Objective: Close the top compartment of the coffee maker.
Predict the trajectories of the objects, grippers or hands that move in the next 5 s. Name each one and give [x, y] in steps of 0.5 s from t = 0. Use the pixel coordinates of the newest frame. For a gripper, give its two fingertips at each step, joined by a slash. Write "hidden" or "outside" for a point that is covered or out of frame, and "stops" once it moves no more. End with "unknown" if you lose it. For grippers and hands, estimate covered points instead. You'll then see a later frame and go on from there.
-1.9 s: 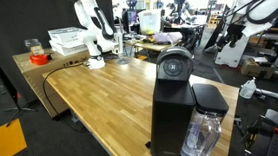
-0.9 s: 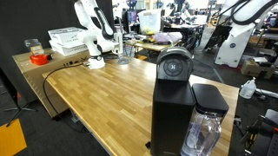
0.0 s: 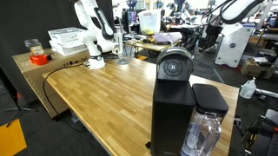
gripper: [208, 47]/[201, 52] [200, 51]/[195, 57] [197, 51]/[194, 57] [197, 51]/[194, 57] [189, 53]/[187, 60] [181, 53]/[180, 59] [181, 51]/[179, 58] [180, 51]/[179, 58] [179, 51]/[178, 58] [177, 53]/[176, 57] [174, 54]/[174, 54]

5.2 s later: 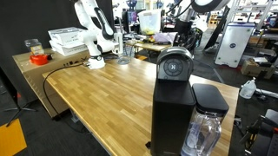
gripper: [173, 53]/[173, 53] [171, 49]/[171, 49] [167, 46]/[167, 46] [166, 44]/[166, 44] [165, 43]/[165, 43] [166, 44]/[166, 44] [166, 45]/[166, 45] [163, 41]/[163, 41] [160, 41]/[160, 41] [158, 41]/[159, 41] [161, 47]/[161, 47]

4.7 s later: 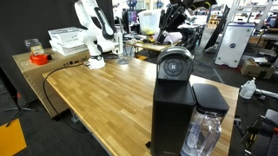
gripper: [159, 42]/[159, 42] [163, 50]/[163, 50] [165, 52]/[165, 52] [166, 53]/[166, 54] [167, 56]/[167, 56] [169, 54]/[169, 54] [169, 54]/[169, 54] [170, 46]/[170, 46] [174, 47]/[174, 47] [176, 53]/[176, 53] [181, 56]/[181, 56]

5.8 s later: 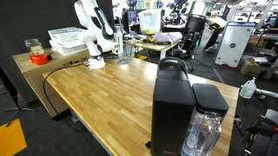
gripper: [182, 57]/[182, 57] [179, 56]/[179, 56] [175, 55]/[175, 55] [173, 53]/[173, 53] [173, 55]/[173, 55] [174, 57]/[174, 57] stops

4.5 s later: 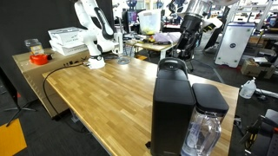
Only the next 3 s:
gripper: [175, 57]/[176, 57] [175, 58]/[175, 58] [176, 63]/[176, 63] [176, 63]/[176, 63] [180, 54]/[180, 54] [186, 49]/[186, 49] [186, 49]/[186, 50]

